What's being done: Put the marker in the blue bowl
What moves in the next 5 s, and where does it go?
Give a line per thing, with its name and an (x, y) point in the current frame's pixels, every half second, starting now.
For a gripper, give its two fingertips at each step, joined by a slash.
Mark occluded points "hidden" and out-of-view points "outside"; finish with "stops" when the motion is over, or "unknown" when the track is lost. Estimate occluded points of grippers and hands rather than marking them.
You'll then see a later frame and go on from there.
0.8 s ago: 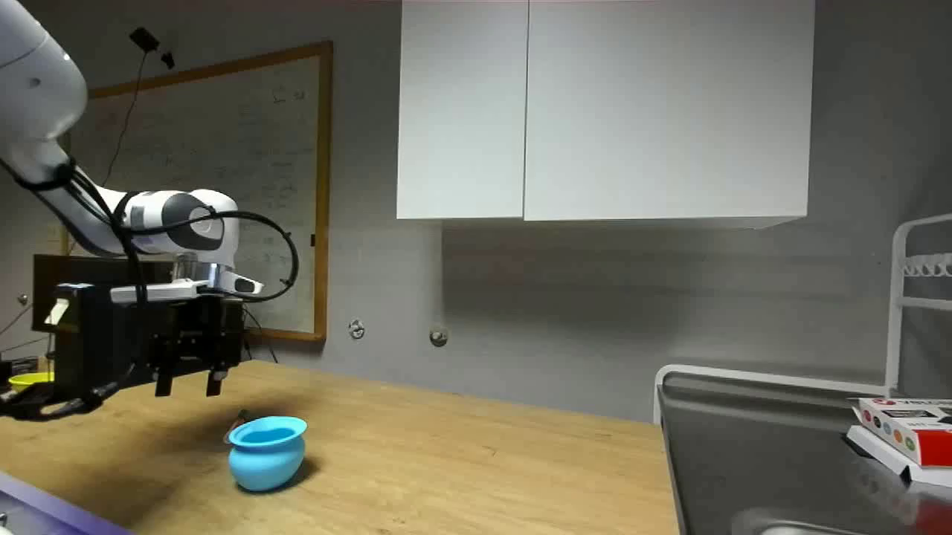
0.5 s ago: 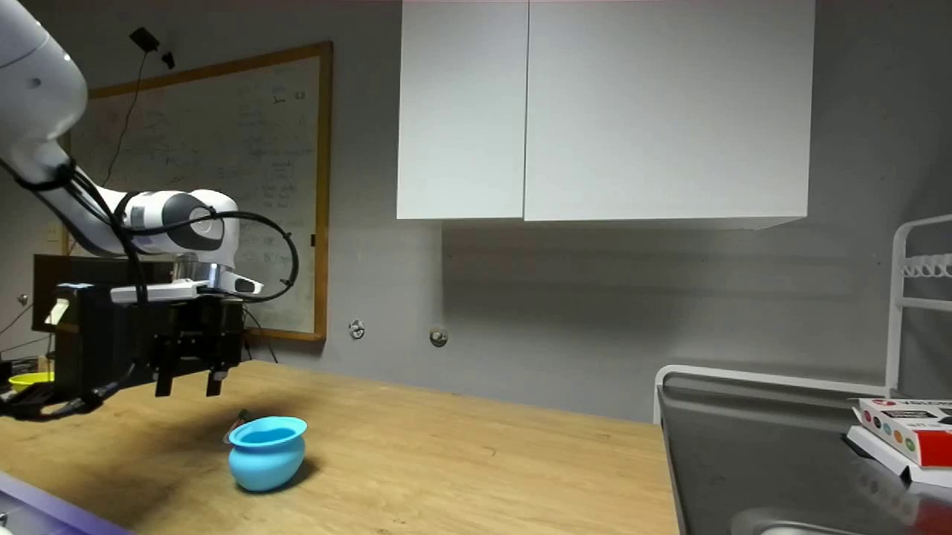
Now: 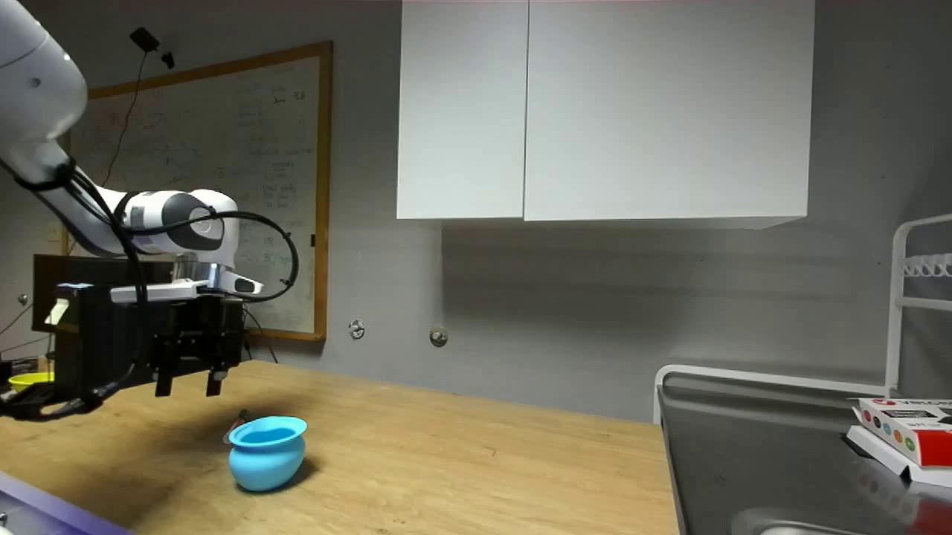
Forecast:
red marker with green cap: (236, 425) (236, 425) (236, 425) (236, 425) (236, 425) (236, 425) (237, 425) (241, 425) (245, 415) (239, 398) (227, 395)
gripper: (212, 396)/(165, 397) (212, 396)/(165, 397) (226, 386)/(179, 388) (242, 369)/(193, 373) (242, 396)/(191, 400) (247, 421)/(195, 425) (258, 426)/(215, 430) (251, 426)/(237, 428) (255, 419)/(242, 421) (251, 397)/(240, 398) (236, 392)/(228, 391)

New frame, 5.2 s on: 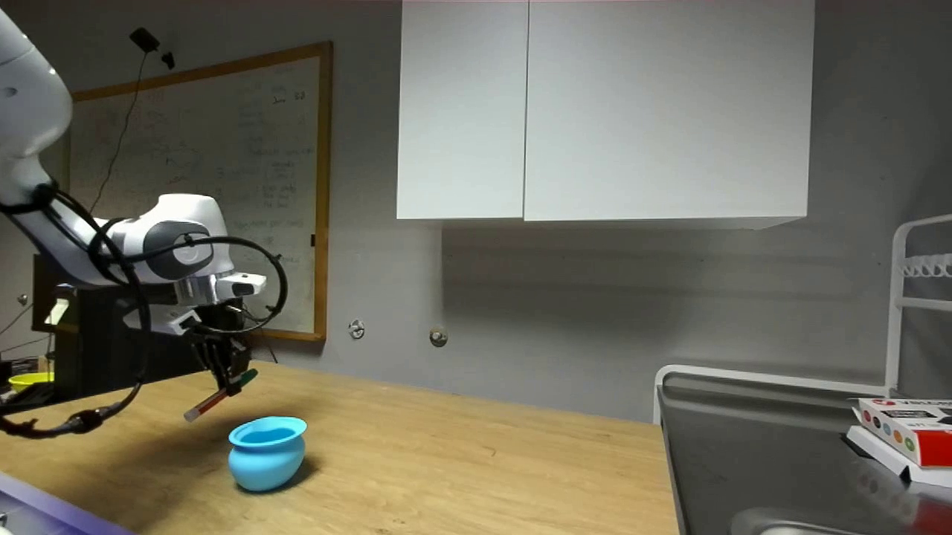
red marker with green cap: (222, 394) (234, 380) (268, 348) (287, 355) (288, 372) (284, 391) (284, 411) (288, 423) (282, 432) stops
gripper: (234, 394)/(227, 392) (245, 379)/(242, 376) (276, 349)/(276, 344) (297, 356)/(300, 351) (294, 373)/(300, 369) (289, 396)/(296, 391) (288, 417)/(296, 412) (294, 430)/(302, 426) (292, 436)/(303, 430) (270, 432)/(297, 420) (249, 404)/(283, 391)

